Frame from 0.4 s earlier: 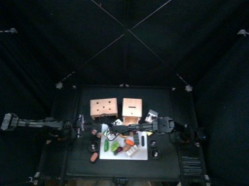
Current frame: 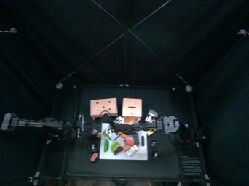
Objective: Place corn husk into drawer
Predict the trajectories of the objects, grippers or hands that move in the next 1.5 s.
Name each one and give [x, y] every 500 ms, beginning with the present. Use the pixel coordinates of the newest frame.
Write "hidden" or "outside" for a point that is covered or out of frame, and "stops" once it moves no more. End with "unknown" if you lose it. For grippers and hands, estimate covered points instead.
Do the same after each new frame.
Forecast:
pale corn husk: [119, 122] [123, 119] [131, 118] [133, 120]
robot's right gripper: [113, 126] [119, 121] [127, 120] [128, 122]

